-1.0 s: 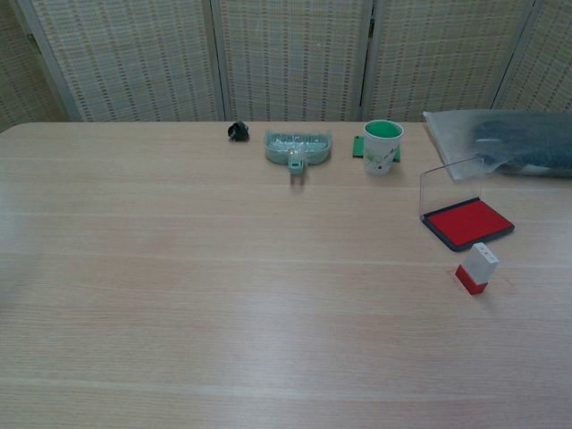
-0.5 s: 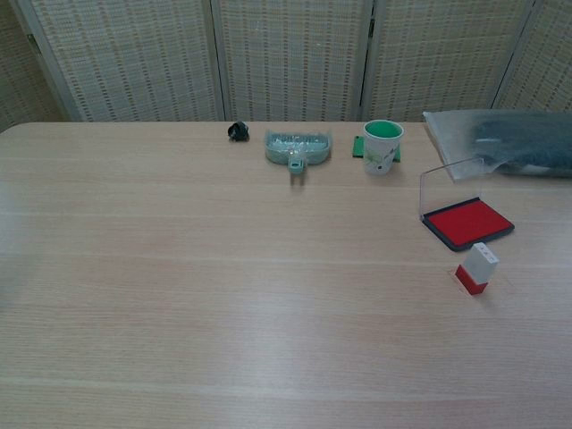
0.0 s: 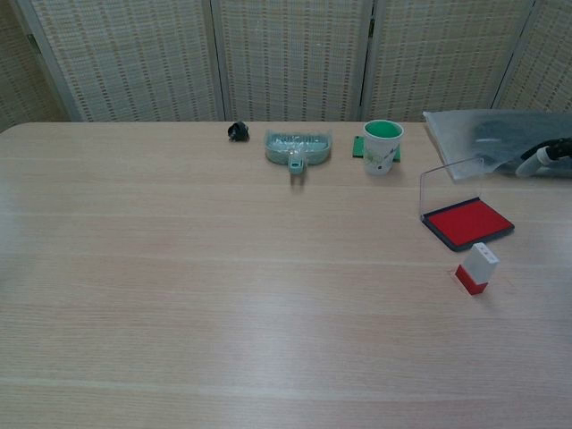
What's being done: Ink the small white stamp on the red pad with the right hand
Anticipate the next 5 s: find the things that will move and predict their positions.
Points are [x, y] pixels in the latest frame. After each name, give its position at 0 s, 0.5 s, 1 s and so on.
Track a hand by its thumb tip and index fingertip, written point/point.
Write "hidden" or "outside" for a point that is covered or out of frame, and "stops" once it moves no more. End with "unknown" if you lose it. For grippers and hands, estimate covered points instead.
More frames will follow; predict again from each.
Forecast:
small white and red stamp: [477, 268] [477, 268] [477, 268] [478, 269] [478, 269] [477, 249] [489, 209] [492, 193] [485, 201] [483, 207] [482, 208]
right robot hand: [570, 234]/[519, 173] [498, 257]/[452, 213] [500, 266]/[457, 227] [504, 275]/[466, 247] [491, 271]/[470, 252] [489, 252]/[469, 232] [501, 213]/[482, 193] [501, 195]/[486, 178] [493, 201]/[481, 186] [489, 207]/[478, 193] [488, 209]/[477, 194]

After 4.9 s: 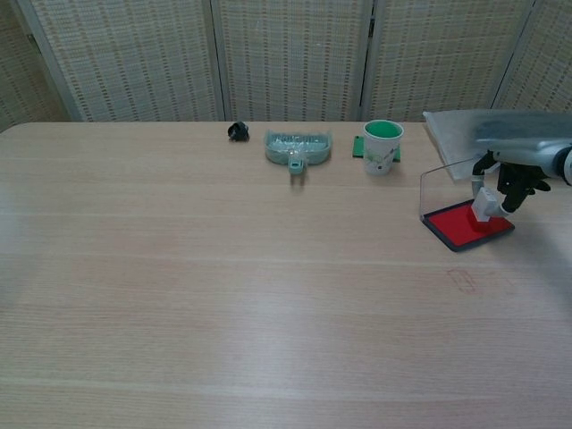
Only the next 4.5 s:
small white and red stamp: [483, 209] [482, 205] [476, 229] [483, 252] [485, 266] stops
right robot hand: [488, 210]/[477, 196] [489, 206]/[476, 189] [485, 232]/[468, 213] [494, 256]/[474, 236] [496, 269]/[475, 249] [507, 281]/[459, 231] [536, 273]/[470, 188] [567, 250]/[504, 146] outside outside

